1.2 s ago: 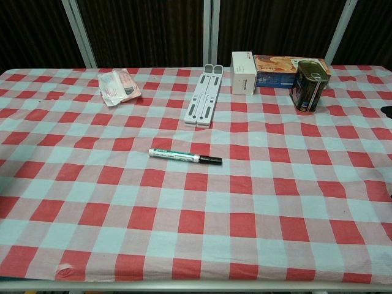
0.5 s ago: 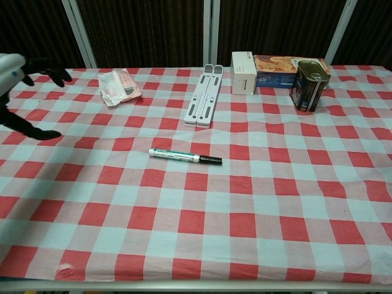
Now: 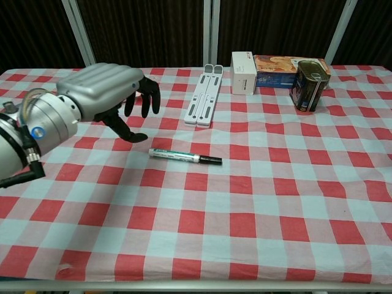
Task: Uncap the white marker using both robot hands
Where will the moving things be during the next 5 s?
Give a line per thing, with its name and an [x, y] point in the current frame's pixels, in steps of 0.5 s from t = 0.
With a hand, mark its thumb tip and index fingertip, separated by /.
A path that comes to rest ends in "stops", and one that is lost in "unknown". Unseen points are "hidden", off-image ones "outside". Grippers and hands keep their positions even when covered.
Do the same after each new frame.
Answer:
white marker with green label: [178, 156] [178, 156] [178, 156] [178, 156] [180, 154] [194, 142] [207, 134] [209, 134] stops
black marker cap: [211, 160] [211, 160] [211, 160] [211, 160] [212, 158] [227, 142] [242, 133] stops
left robot hand: [146, 137]/[156, 112] [169, 149]/[176, 132] [170, 156]/[177, 140] [166, 161]/[172, 148] [169, 159]/[173, 150] [183, 147]/[186, 139] [196, 140]/[198, 131] [198, 140]/[200, 130] stops
right robot hand: outside outside outside outside outside [341, 142]/[334, 103] [299, 143]/[297, 117] [262, 141]/[263, 123] [250, 139]/[252, 122] [242, 139]/[245, 124] [241, 138]/[246, 125]

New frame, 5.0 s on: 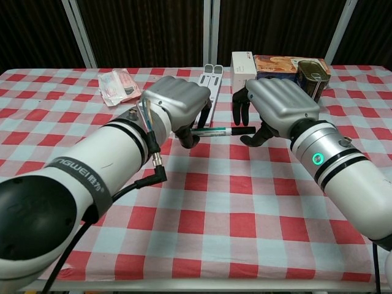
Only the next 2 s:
white marker with green label: [209, 132] [209, 132] [185, 134] [155, 147] [148, 153]
black marker cap: [244, 130] [243, 130] [265, 133] [289, 145] [290, 153]
left robot hand: [198, 138]/[200, 129] [198, 138]/[199, 128] [173, 141]/[174, 130] [145, 154]/[150, 137] [141, 162]/[151, 134]
right robot hand: [241, 138]/[246, 125] [239, 137]/[244, 127] [261, 139]/[268, 130] [287, 153]/[290, 137] [290, 164]/[287, 135]

